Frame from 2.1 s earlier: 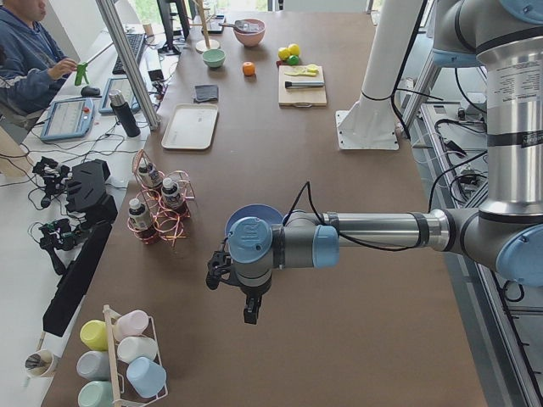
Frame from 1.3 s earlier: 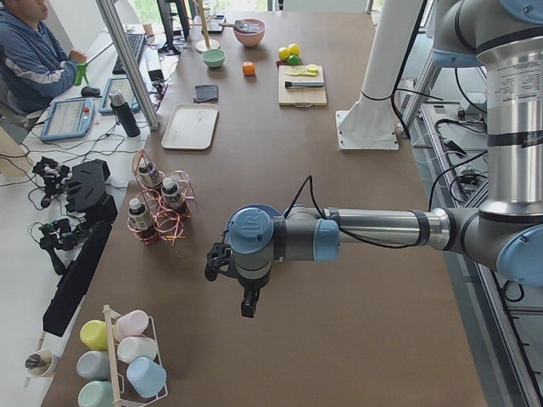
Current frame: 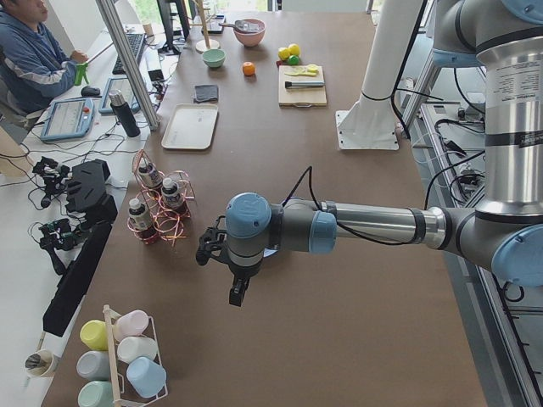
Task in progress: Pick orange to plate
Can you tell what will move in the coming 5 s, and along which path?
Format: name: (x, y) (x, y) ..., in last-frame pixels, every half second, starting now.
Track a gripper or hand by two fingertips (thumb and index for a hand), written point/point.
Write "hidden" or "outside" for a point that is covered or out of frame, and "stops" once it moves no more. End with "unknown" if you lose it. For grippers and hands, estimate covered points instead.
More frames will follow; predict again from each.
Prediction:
blue plate: (256, 230) (256, 230) (256, 230) (256, 230) (256, 230) (256, 230) (256, 223) (255, 216) (255, 209) (246, 175) (240, 143)
robot's left gripper: (239, 299)/(249, 268) (229, 294)/(242, 264) (226, 298)/(238, 268) (232, 298)/(242, 270) (246, 281)/(253, 255) (250, 274)/(255, 252) (247, 269)/(252, 251) (247, 261)/(249, 253) (247, 239)/(247, 239) (239, 192)/(239, 192) (236, 160)/(236, 160)
robot's right gripper: (279, 10)/(280, 3) (275, 9)/(275, 2) (267, 10)/(266, 2) (262, 30)/(262, 23) (261, 41)/(261, 34) stops

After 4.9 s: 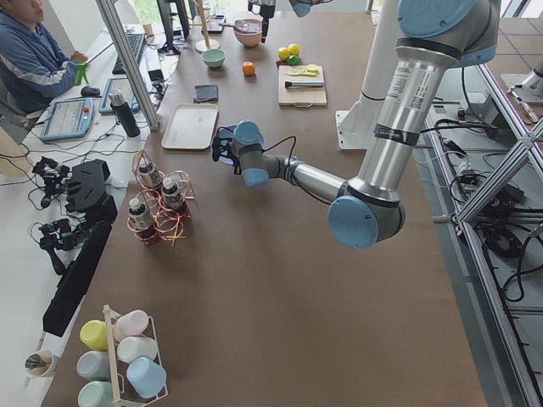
blue plate: (238, 145) (248, 136) (257, 127) (262, 122) stops
orange fruit: (249, 69) (249, 69) (249, 69) (249, 69) (249, 69) (249, 69) (249, 69) (247, 74) (244, 84) hidden hidden
hand on the right: (82, 58)/(87, 59) (82, 58)/(87, 59) (82, 58)/(87, 59) (82, 58)/(87, 59) (81, 57)/(86, 58) (64, 41)/(72, 37) (47, 25)/(58, 17) (39, 17)/(46, 7) (38, 15)/(36, 4) stops
robot's left gripper: (235, 167)/(235, 166) (249, 143)/(249, 143) (262, 139)/(262, 137) (259, 139)/(260, 125) (247, 146)/(249, 127) (245, 149)/(247, 129) stops
robot's right gripper: (262, 43)/(262, 36) (262, 44)/(262, 37) (262, 46)/(262, 38) (254, 54)/(254, 46) (245, 63)/(246, 55) (247, 69)/(248, 60) (248, 73)/(248, 64) (247, 76)/(247, 68) (242, 89)/(244, 82) (247, 108)/(251, 100) (258, 122)/(262, 112)

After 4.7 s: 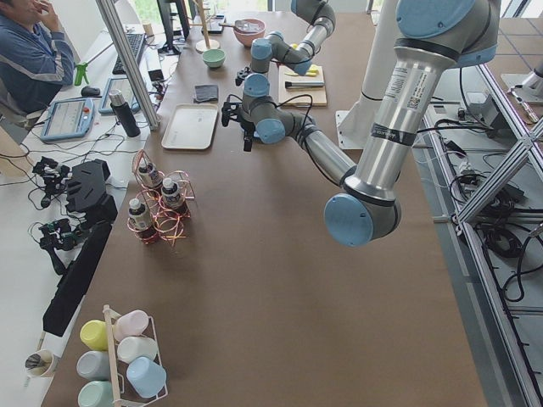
hand on the left: outside outside outside outside outside outside outside outside (75, 65)/(80, 71) (81, 73)/(87, 78) (90, 86)/(99, 90)
robot's left gripper: (246, 151)/(248, 132) (246, 151)/(248, 132) (246, 151)/(248, 132) (245, 156)/(247, 137) (226, 198)/(233, 176) (219, 253)/(233, 227) (231, 285)/(244, 256) (233, 288)/(245, 258) (238, 292)/(249, 262) (240, 294)/(251, 264) (243, 296)/(254, 266)
robot's right gripper: (254, 116)/(258, 108) (259, 124)/(263, 115) (258, 125)/(263, 114) (250, 113)/(256, 103) (245, 90)/(249, 80) (244, 66)/(245, 56) (256, 31)/(253, 22) (272, 5)/outside (282, 3)/outside stops

